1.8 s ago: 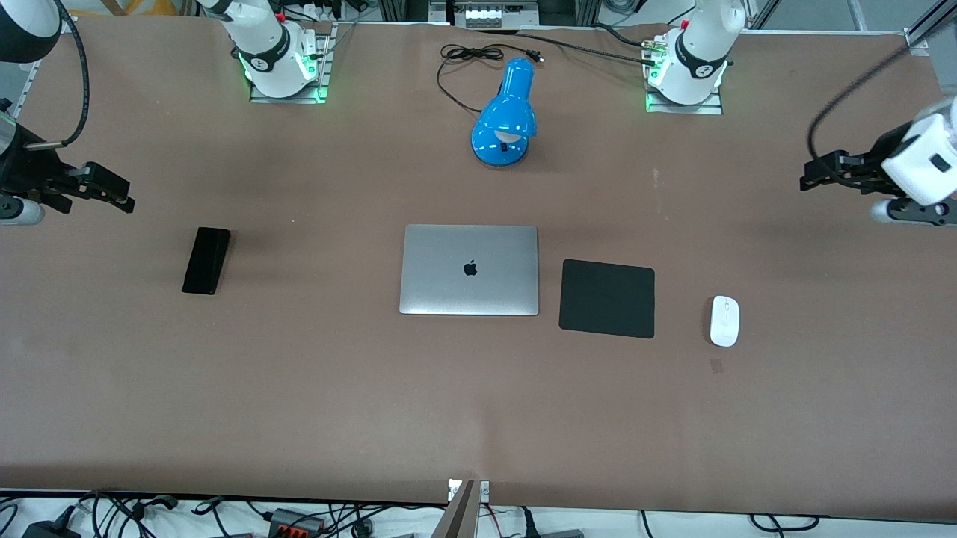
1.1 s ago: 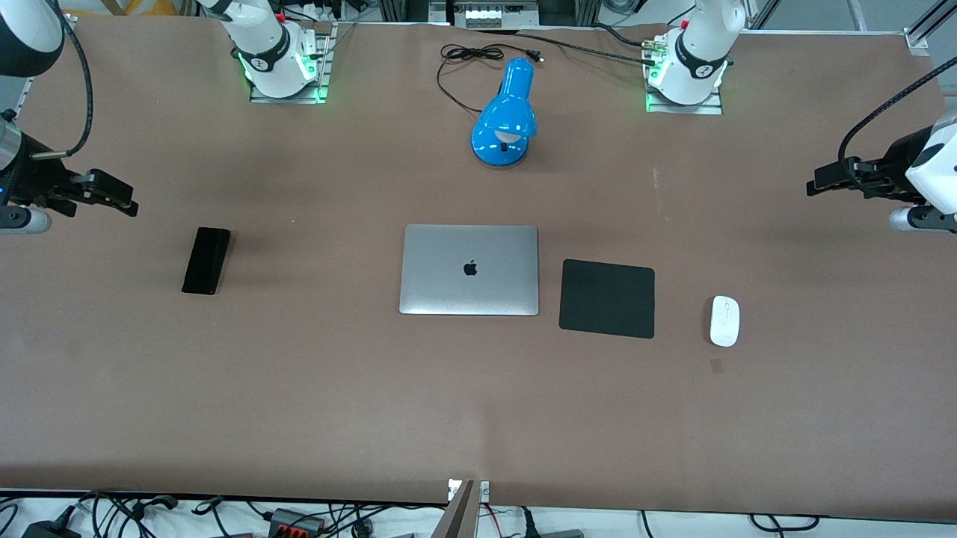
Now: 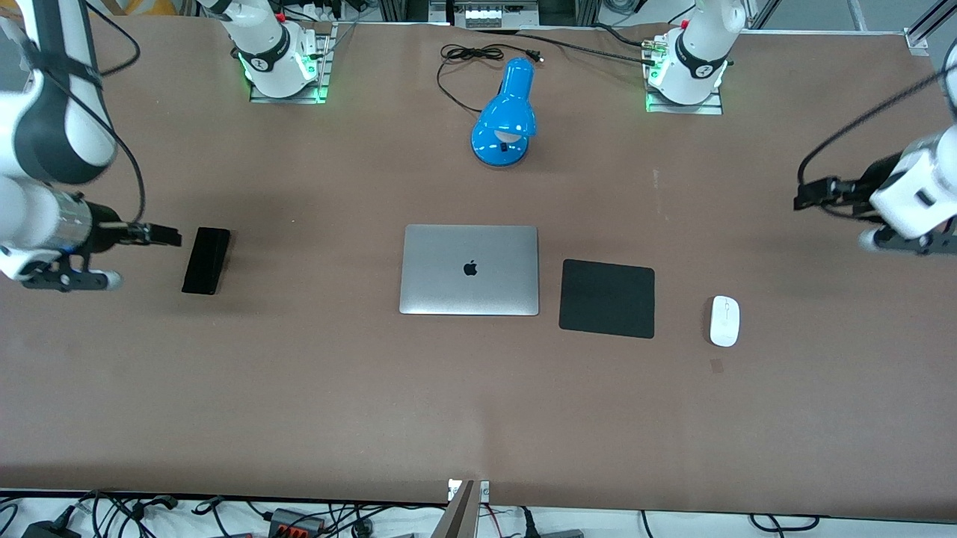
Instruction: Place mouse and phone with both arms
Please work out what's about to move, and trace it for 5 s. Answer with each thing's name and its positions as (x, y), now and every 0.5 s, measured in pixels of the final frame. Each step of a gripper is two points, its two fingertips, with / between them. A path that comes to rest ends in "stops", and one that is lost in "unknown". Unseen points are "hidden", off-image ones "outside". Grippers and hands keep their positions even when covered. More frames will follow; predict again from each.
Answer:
white mouse: (724, 320) (724, 320) (724, 320) (724, 320) (724, 320) (724, 320) (724, 320) (719, 314) (697, 300) (686, 293) (683, 291)
robot's left gripper: (796, 205)/(850, 209) (749, 299)/(794, 302) (715, 313)/(756, 317) (710, 315)/(749, 321) (707, 316)/(746, 322) (706, 318)/(744, 323) (710, 319)/(736, 322) (704, 313)/(730, 318) (676, 296)/(702, 301) (669, 290)/(695, 296) (668, 289)/(693, 294)
robot's right gripper: (129, 239)/(177, 240) (169, 263)/(210, 266) (177, 267)/(216, 271) (184, 262)/(219, 268) (189, 261)/(223, 268) (186, 261)/(221, 268) (186, 260)/(221, 267) (190, 258)/(224, 266) (190, 258)/(224, 265) (193, 259)/(222, 265) (187, 263)/(217, 269)

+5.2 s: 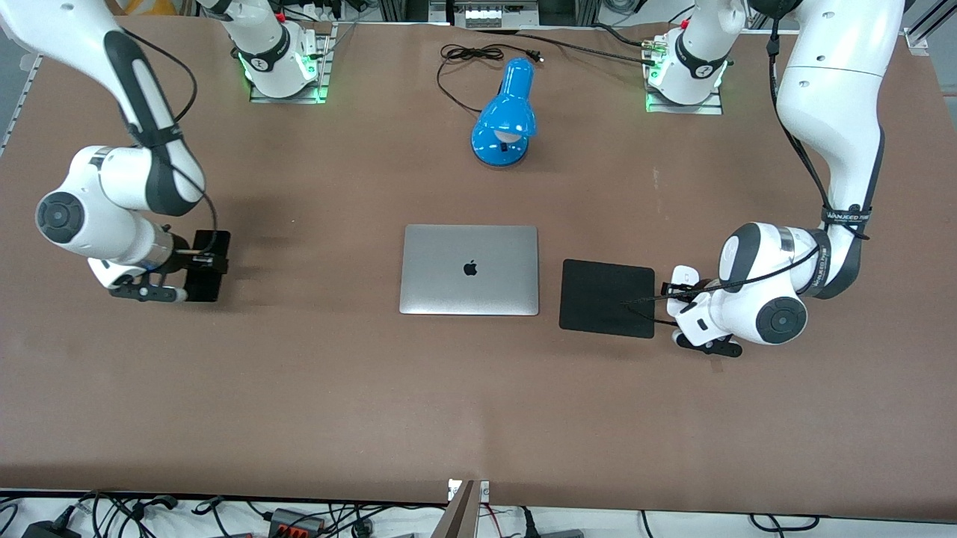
black phone: (206, 266) (261, 262) (316, 257) (347, 255) (359, 259) (365, 260) (375, 260) stops
white mouse: (682, 290) (674, 289) (667, 287) (654, 288) (636, 291) stops
robot's left gripper: (667, 288)/(693, 293) (665, 287)/(691, 292) (654, 285)/(680, 290) (636, 289)/(662, 293) (621, 290)/(646, 293) (618, 290)/(655, 294) (621, 291)/(660, 295) (675, 293)/(717, 292) (755, 243)/(809, 239) (777, 209)/(834, 204) (778, 197)/(833, 191)
robot's right gripper: (192, 266)/(224, 269) (262, 267)/(296, 269) (311, 257)/(343, 262) (331, 253)/(364, 256) (341, 258)/(373, 260) (348, 260)/(379, 263) (359, 260)/(390, 262) (358, 259)/(392, 262) (350, 253)/(390, 255) (315, 262)/(359, 268) (208, 271)/(257, 281)

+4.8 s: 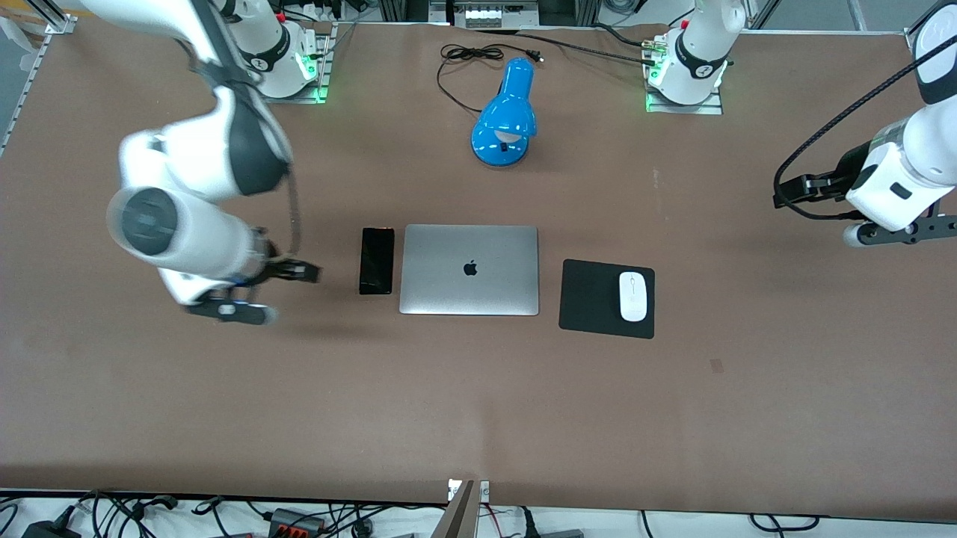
robot's left gripper: (776, 202)/(831, 196) (778, 194)/(833, 187) (779, 193)/(834, 187) (782, 192)/(837, 189) (790, 194)/(843, 191) (818, 205)/(856, 202) (796, 205)/(843, 204) (795, 205)/(843, 204) (799, 205)/(850, 203) (800, 205)/(855, 204) (805, 214)/(861, 212)
robot's right gripper: (261, 268)/(309, 276) (157, 265)/(208, 273) (89, 263)/(144, 269) (65, 217)/(124, 215) (79, 209)/(136, 207) (81, 190)/(138, 188) stops

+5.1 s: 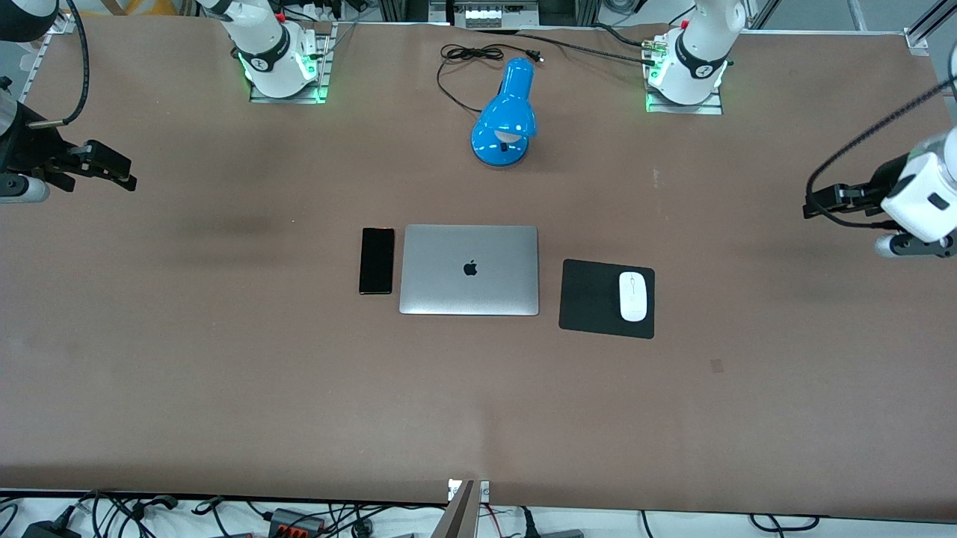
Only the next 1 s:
robot's left gripper: (805, 213)/(862, 211) (790, 185)/(849, 184) (809, 181)/(870, 180)

